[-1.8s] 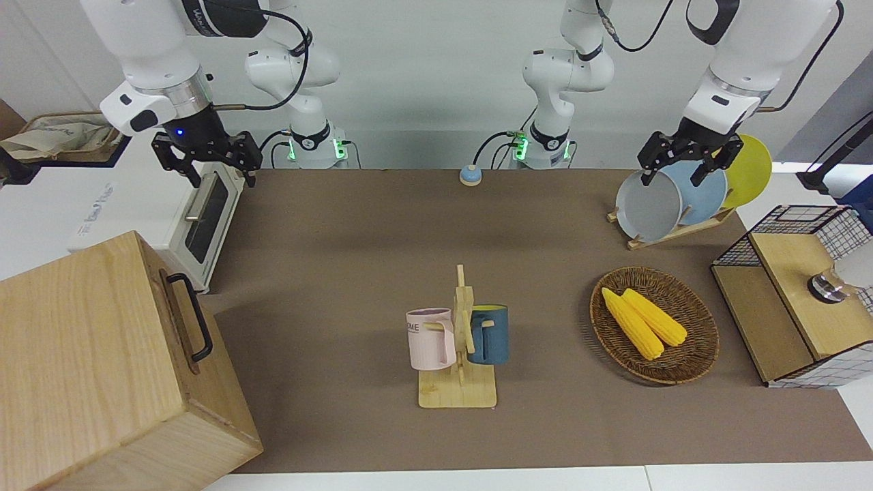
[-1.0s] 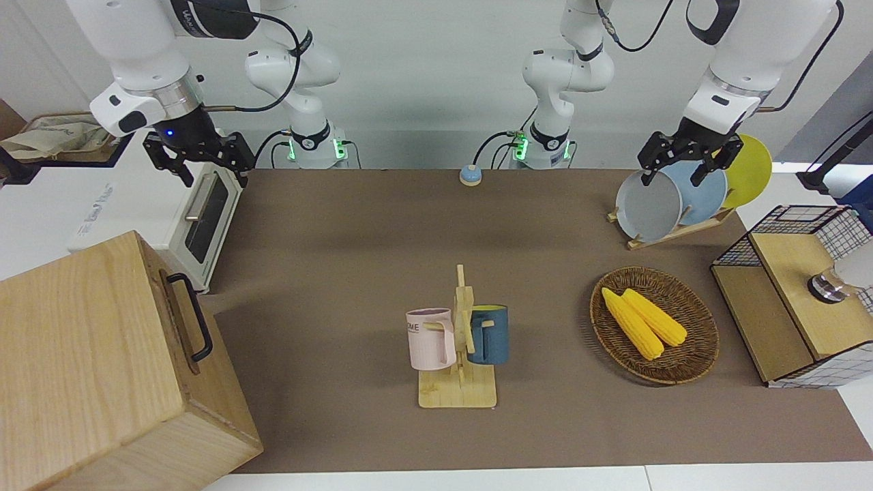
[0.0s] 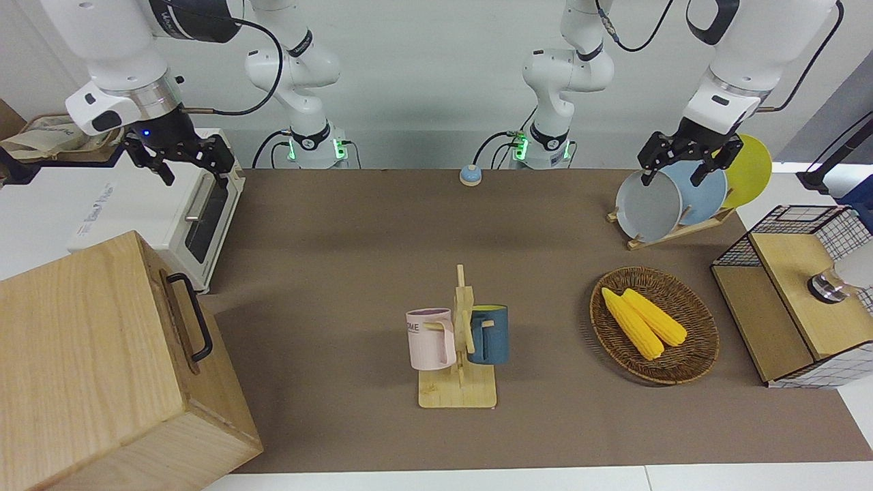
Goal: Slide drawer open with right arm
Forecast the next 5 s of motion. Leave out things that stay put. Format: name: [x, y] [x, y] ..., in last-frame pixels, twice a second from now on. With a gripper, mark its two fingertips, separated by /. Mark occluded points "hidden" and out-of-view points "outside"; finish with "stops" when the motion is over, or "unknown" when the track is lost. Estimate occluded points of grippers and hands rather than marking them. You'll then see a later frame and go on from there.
robot's right gripper: [174, 183]/[224, 186] [182, 182]/[234, 191] [196, 190]/[248, 207] [181, 212]/[231, 232] [183, 240]/[228, 258] [182, 270]/[219, 285] [181, 284]/[212, 299] [182, 296]/[208, 314] [181, 305]/[197, 315] [181, 308]/[186, 312] [181, 308]/[187, 312]

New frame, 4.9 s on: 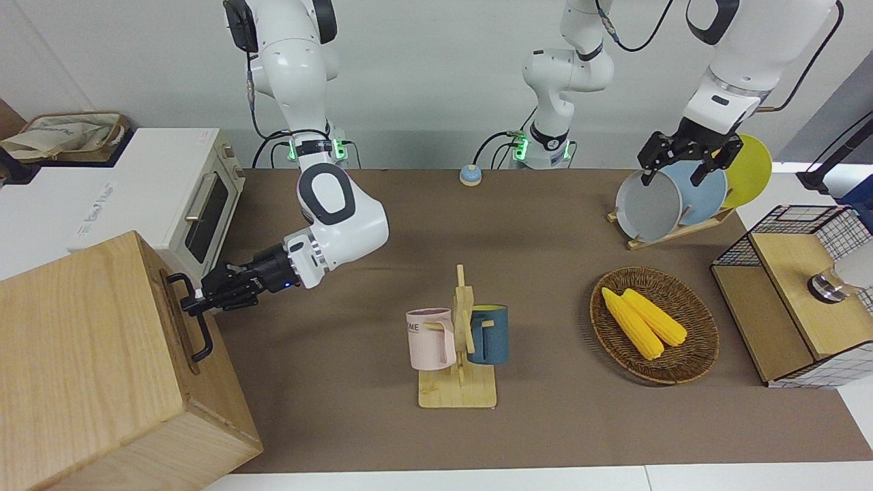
wooden drawer with black handle: [104, 371] [126, 361] [149, 351] [173, 340] [197, 328] [221, 317] [236, 310] [250, 304] stops
small green box: hidden hidden [168, 323] [182, 316] [206, 305] [230, 294] [247, 287] [261, 281] stops
robot's right gripper: [181, 308]/[186, 312] [194, 301]/[199, 305] [228, 286]/[232, 291] [258, 273]/[262, 277] [283, 262]/[286, 267] [302, 255]/[305, 259] [320, 246]/[322, 251] [331, 242]/[332, 247] [334, 241]/[336, 245] [334, 240]/[336, 246] [338, 229]/[346, 250]

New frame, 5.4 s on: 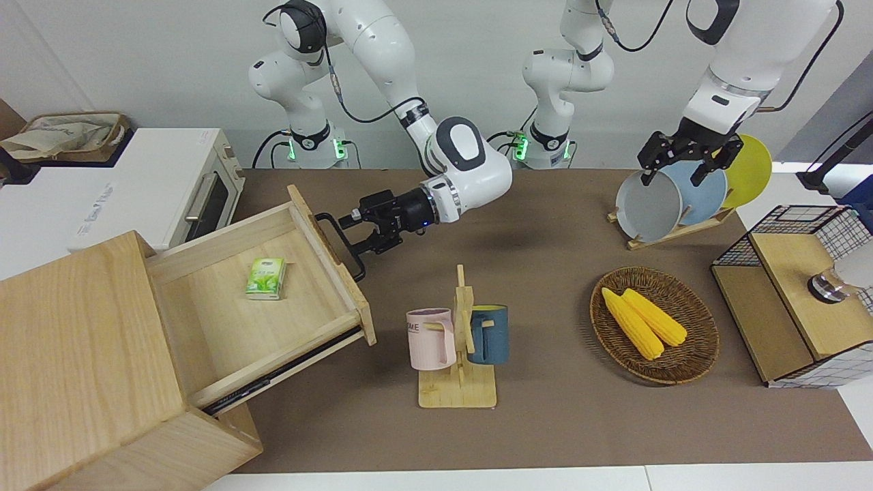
robot's right gripper: [340, 226]/[349, 251] [345, 220]/[364, 248] [353, 206]/[383, 233] [316, 191]/[356, 218] [259, 176]/[308, 199] [221, 172]/[274, 191] [190, 182]/[242, 195] [194, 200]/[242, 209] [197, 209]/[245, 215] [197, 204]/[245, 210] [200, 204]/[248, 209]

